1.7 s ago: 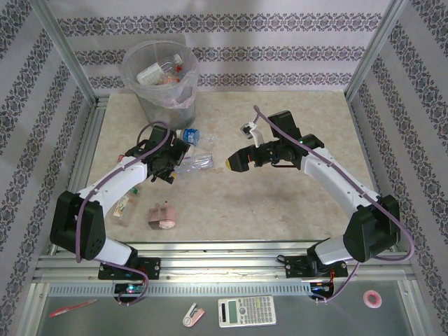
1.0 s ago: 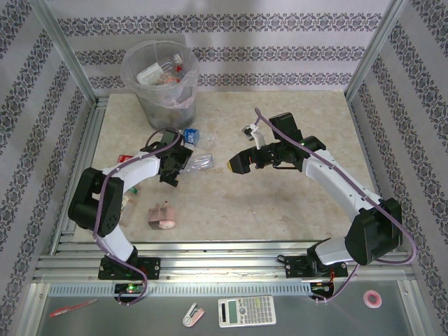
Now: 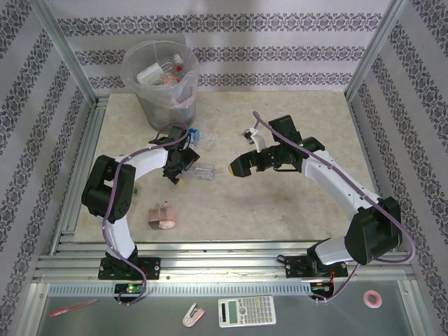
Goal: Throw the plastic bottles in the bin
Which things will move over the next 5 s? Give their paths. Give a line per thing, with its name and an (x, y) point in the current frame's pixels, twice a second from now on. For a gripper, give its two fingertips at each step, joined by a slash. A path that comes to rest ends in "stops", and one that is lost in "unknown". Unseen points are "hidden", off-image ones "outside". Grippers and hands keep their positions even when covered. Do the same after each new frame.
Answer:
clear plastic bottle with white cap: (196, 170) (190, 178) (184, 175) (178, 142) (171, 100) (166, 60) (154, 25) (146, 10) (153, 40) (161, 67) (162, 72)
robot's left gripper: (180, 178)/(194, 162) (180, 179)/(192, 169) (175, 174)/(184, 168) (169, 136)/(179, 131) (166, 95)/(177, 91) (159, 51)/(172, 49) (146, 18)/(161, 19) outside (117, 3)/(140, 2) (138, 50)/(163, 41) (123, 58)/(151, 48)
robot's right gripper: (230, 170)/(244, 164) (229, 168)/(243, 163) (229, 168)/(242, 162) (228, 164)/(241, 159) (227, 164)/(241, 158) (225, 158)/(239, 152) (222, 153)/(236, 148) (220, 147)/(234, 142) (215, 144)/(229, 140) (219, 150)/(234, 145) (221, 155)/(235, 149)

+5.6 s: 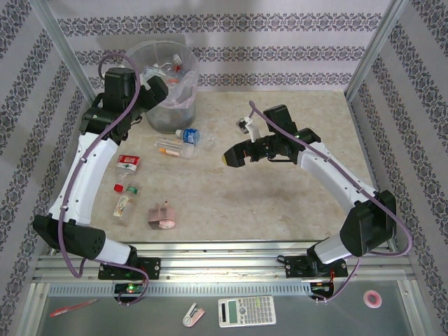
frosted bottle with orange label: (174, 148) (174, 148) (174, 148) (174, 148) (174, 148) (174, 148) (174, 149) (172, 151) (170, 154) (167, 158) (163, 161)
robot's left gripper: (136, 103)/(159, 87) (143, 125)/(164, 106) (158, 150)/(175, 132) (168, 154)/(182, 136) (172, 158)/(185, 141) (173, 155)/(185, 140) (172, 158)/(185, 143) (168, 162)/(183, 150) (168, 163)/(180, 154) (166, 169)/(176, 162) (162, 172)/(173, 165)
robot's right gripper: (223, 159)/(237, 153) (224, 162)/(238, 155) (226, 165)/(240, 158) (227, 165)/(240, 158) (228, 163)/(242, 157) (230, 162)/(244, 157) (231, 164)/(245, 158) stops

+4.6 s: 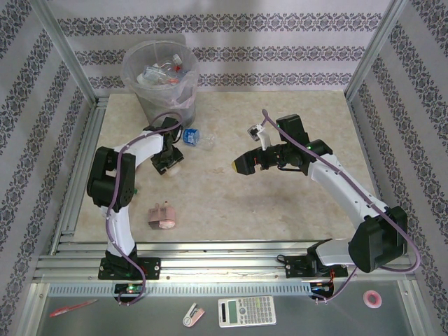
frosted bottle with orange label: (167, 160) (162, 162) (158, 163) (154, 165) hidden (134, 134) (139, 96) (136, 61) (132, 25) (136, 24) (143, 41)
robot's left gripper: (165, 170)/(175, 163) (161, 171)/(173, 164) (155, 172)/(167, 165) (147, 174)/(159, 167) (137, 166)/(150, 158) (137, 149)/(150, 141) (139, 103)/(153, 96) (139, 45)/(154, 40) (132, 6)/(151, 7) (134, 5)/(154, 8) (143, 4)/(161, 4)
robot's right gripper: (233, 166)/(247, 160) (233, 166)/(247, 160) (233, 166)/(247, 160) (231, 168)/(245, 163) (229, 165)/(242, 160) (227, 165)/(240, 160) (226, 165)/(239, 160) (226, 165)/(239, 159) (225, 162)/(239, 157) (224, 160)/(237, 154) (223, 158)/(236, 153)

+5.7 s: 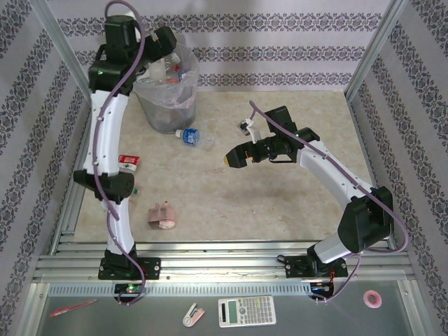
frosted bottle with orange label: (154, 66) hidden (142, 66) (142, 66) (142, 66) (142, 66) (142, 66) (142, 66) (142, 66) (142, 66) hidden
robot's left gripper: (142, 50)/(167, 37) (153, 61)/(181, 49) (174, 116)/(197, 102) (183, 140)/(200, 121) (190, 148)/(203, 128) (195, 150)/(207, 130) (197, 148)/(208, 129) (197, 149)/(208, 136) (191, 160)/(201, 152) (180, 149)/(192, 143) (153, 111)/(169, 110)
robot's right gripper: (225, 161)/(239, 156) (227, 165)/(240, 159) (229, 168)/(242, 162) (229, 170)/(243, 164) (231, 170)/(244, 164) (233, 172)/(246, 165) (234, 173)/(247, 165) (234, 173)/(247, 165) (234, 172)/(247, 164) (228, 169)/(242, 162) (222, 160)/(237, 153)

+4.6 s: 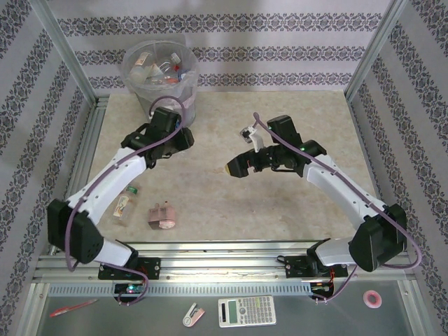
water bottle with blue label: hidden hidden hidden (143, 15) (141, 13) (139, 10) (154, 32) (170, 55) stops
robot's left gripper: (175, 143)/(188, 139) (150, 96)/(166, 95) (150, 34)/(171, 39) (139, 11)/(163, 19) (142, 14)/(165, 22) (133, 12)/(153, 15) (146, 61)/(171, 54) (113, 63)/(142, 51) (108, 145)/(135, 130) (112, 194)/(138, 182) (113, 209)/(136, 196)
robot's right gripper: (226, 168)/(241, 161) (222, 159)/(236, 152) (219, 153)/(233, 144) (218, 138)/(235, 128) (224, 120)/(243, 105) (222, 119)/(241, 104) (222, 127)/(240, 112) (226, 138)/(243, 122) (226, 142)/(240, 127) (225, 145)/(240, 131) (226, 147)/(241, 133)

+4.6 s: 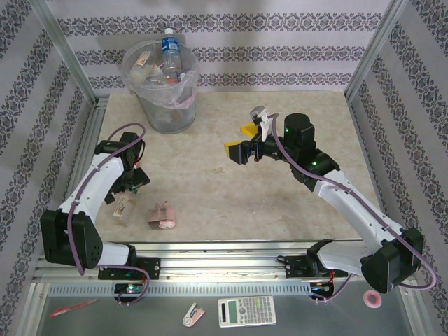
bottle with green neck band: (125, 205) (125, 205) (125, 205) (125, 205) (125, 205) (133, 206) (136, 201) (138, 195) (145, 149) (153, 97) (161, 45)
robot's left gripper: (113, 199)/(138, 186) (113, 209)/(137, 197) (114, 214)/(136, 202) (115, 215)/(137, 202) (115, 215)/(138, 201) (114, 222)/(138, 210) (129, 220)/(141, 212) (135, 207)/(147, 198) (141, 167)/(155, 160) (148, 117)/(163, 111) (157, 65)/(175, 64)

